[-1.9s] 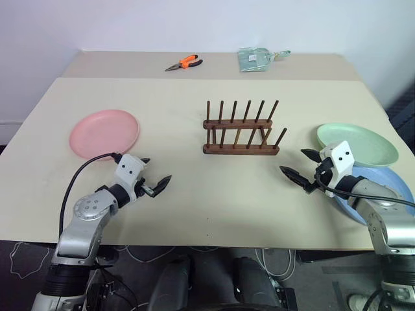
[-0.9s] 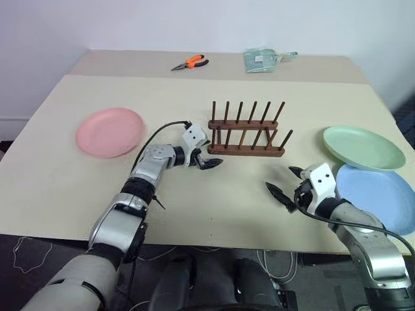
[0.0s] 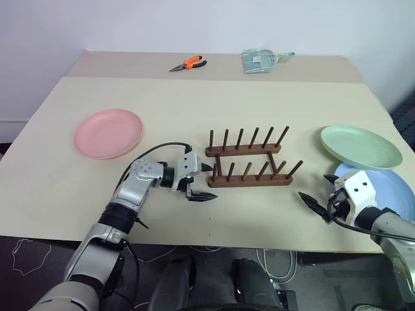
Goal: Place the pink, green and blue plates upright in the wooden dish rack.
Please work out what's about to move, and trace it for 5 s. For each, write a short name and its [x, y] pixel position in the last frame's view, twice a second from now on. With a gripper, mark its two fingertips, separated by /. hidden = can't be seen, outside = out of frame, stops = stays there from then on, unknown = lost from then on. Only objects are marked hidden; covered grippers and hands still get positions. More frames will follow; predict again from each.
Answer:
wooden dish rack: [250, 161] [251, 161] [247, 140] [245, 135] stops
pink plate: [110, 133] [110, 133] [108, 136] [105, 136] [104, 135] [120, 109] [220, 68] [251, 70] [295, 62] [289, 91] [289, 106]
blue plate: [378, 198] [378, 198] [373, 196] [369, 195] [369, 194] [369, 194] [369, 194] [369, 194] [369, 194] [370, 195] [373, 196]
left gripper: [214, 169]/[218, 196] [216, 198]/[217, 203] [218, 165]/[220, 168] [139, 133]/[150, 133] [93, 141]/[99, 142] [94, 126]/[98, 127] [178, 79]/[182, 79] [185, 72]/[195, 71] [138, 85]/[168, 87] [201, 150]/[218, 169] [211, 155]/[227, 176]
right gripper: [298, 192]/[323, 175] [285, 197]/[287, 194] [272, 168]/[275, 165] [243, 179]/[255, 161] [228, 187]/[241, 165] [230, 178]/[247, 153] [239, 106]/[239, 123] [247, 100]/[250, 102] [281, 88]/[287, 86] [288, 98]/[296, 96] [319, 93]/[342, 88]

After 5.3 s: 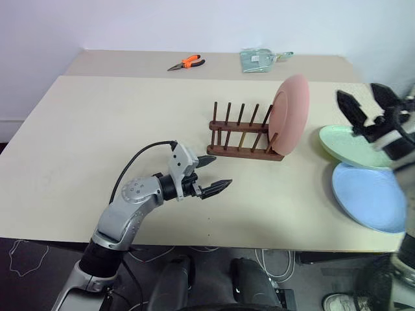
green plate: [360, 147] [366, 140] [374, 132] [323, 40] [273, 70] [257, 99] [255, 113] [259, 113] [258, 113] [255, 112] [251, 112]
blue plate: [375, 196] [375, 196] [375, 196] [374, 195] [372, 193] [372, 193] [374, 195] [379, 196] [383, 121] [313, 19] [229, 63]
left gripper: [217, 157]/[233, 180] [216, 159]/[232, 182] [215, 161]/[230, 184] [189, 143]/[207, 161] [185, 145]/[203, 162] [189, 149]/[207, 167] [194, 152]/[211, 171] [201, 156]/[216, 176] [200, 155]/[215, 176] [186, 151]/[202, 169] [173, 150]/[192, 167]
right gripper: [337, 90]/[370, 83] [349, 129]/[370, 121] [359, 154]/[362, 149] [317, 46]/[324, 45] [264, 76]/[270, 75] [251, 91]/[268, 83] [280, 115]/[311, 102] [330, 161]/[354, 155] [346, 120]/[355, 119] [303, 12]/[316, 12] [230, 34]/[237, 34]

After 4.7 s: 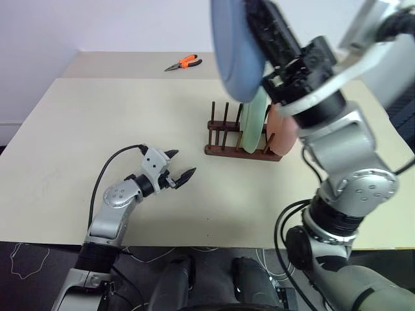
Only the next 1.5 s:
blue plate: [239, 29] [223, 85] [219, 106] [227, 110]
left gripper: [179, 150]/[196, 168] [169, 150]/[188, 166] [169, 150]/[189, 166] [163, 152]/[183, 168]
right gripper: [244, 0]/[254, 0] [221, 56]/[227, 56] [205, 58]/[228, 70] [291, 63]/[329, 53]

